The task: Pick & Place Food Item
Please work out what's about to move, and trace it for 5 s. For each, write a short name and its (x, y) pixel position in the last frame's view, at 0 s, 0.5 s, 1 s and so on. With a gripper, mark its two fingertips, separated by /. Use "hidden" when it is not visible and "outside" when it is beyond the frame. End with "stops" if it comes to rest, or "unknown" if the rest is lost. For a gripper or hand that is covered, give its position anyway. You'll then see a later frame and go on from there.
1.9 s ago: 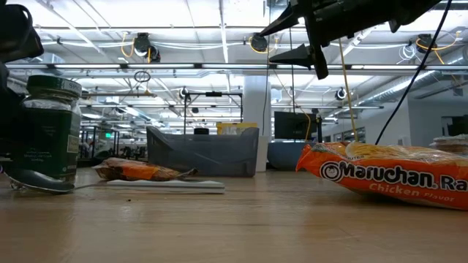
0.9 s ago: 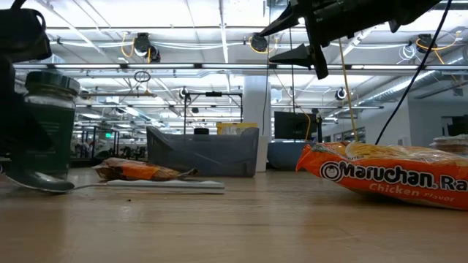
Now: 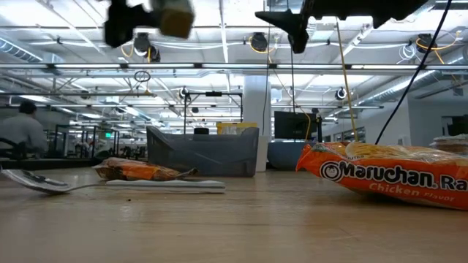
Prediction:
green spice jar: (173, 9) hidden (266, 0) stops
robot's left gripper: (176, 24)/outside outside outside outside outside outside outside outside outside outside outside
robot's right gripper: outside/(256, 14) outside/(255, 3) outside outside outside outside outside outside outside outside outside

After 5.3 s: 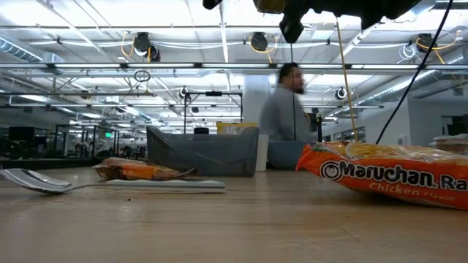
green spice jar: (268, 0) (268, 0) (266, 0) (266, 0) (265, 1) (264, 3) (261, 5) (217, 19) (188, 53) (175, 96) (172, 109)
robot's left gripper: outside outside outside outside outside outside outside (221, 6)/outside (184, 46)/(194, 39) (175, 91)/(185, 87) (172, 99)/(184, 96)
robot's right gripper: outside outside outside outside outside outside outside/(255, 8) outside/(261, 16) (264, 7)/(263, 33) (264, 35)/(271, 54) (267, 46)/(276, 62)

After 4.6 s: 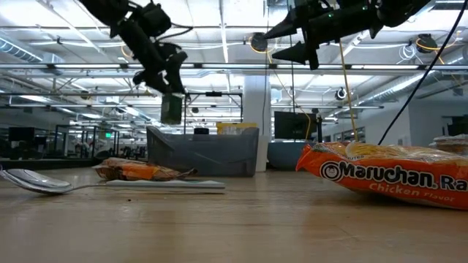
green spice jar: (172, 105) (173, 110) (179, 122) (180, 134) (180, 142) (178, 143) (181, 148) stops
robot's left gripper: (174, 96)/(184, 92) (172, 100)/(184, 97) (178, 112)/(191, 109) (178, 123)/(192, 121) (179, 128)/(193, 127) (176, 130)/(189, 129) (179, 138)/(192, 136) (177, 137)/(195, 135) (178, 134)/(198, 130) (187, 112)/(206, 110) (216, 54)/(219, 50)
robot's right gripper: (264, 38)/(272, 56) (268, 48)/(278, 64) (273, 53)/(281, 68) (274, 56)/(282, 71) stops

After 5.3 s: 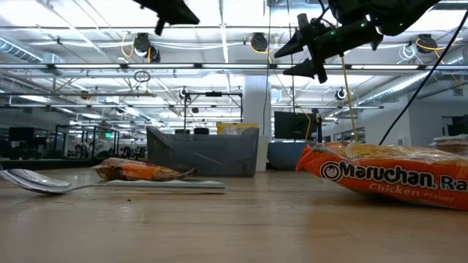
robot's left gripper: (199, 22)/(199, 21) (163, 11)/(163, 5) (159, 16)/(160, 11) stops
robot's right gripper: (274, 56)/(282, 72) (269, 49)/(274, 60) (274, 29)/(274, 30) (275, 17)/(275, 18) (277, 25)/(277, 26) (278, 27)/(278, 27) (278, 27)/(278, 27) (278, 27)/(278, 27) (277, 30)/(277, 30) outside/(264, 7) (253, 6)/(254, 27)

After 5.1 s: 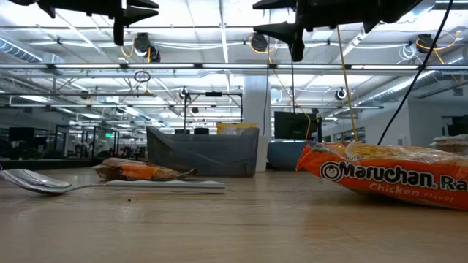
robot's left gripper: (159, 12)/(159, 6) outside outside outside outside (254, 26)/outside (290, 109)/(310, 77) (275, 145)/(297, 123) (277, 144)/(299, 121) (279, 146)/(300, 124) (285, 155)/(307, 132)
robot's right gripper: (253, 8)/(254, 28) (251, 8)/(252, 27) outside/(251, 14) outside outside/(387, 8) outside outside outside outside outside outside

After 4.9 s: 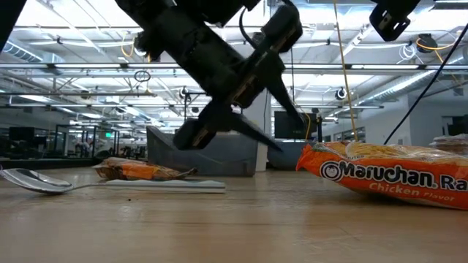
orange Maruchan ramen packet: (395, 174) (394, 174) (392, 175) (390, 173) (327, 126) (250, 67) (189, 19) (197, 11) (206, 8) (208, 6) (210, 5)
robot's left gripper: (286, 149)/(307, 126) (286, 176)/(310, 154) (303, 163)/(314, 151) (312, 150)/(313, 149) (281, 83)/(281, 83) outside outside outside outside outside outside

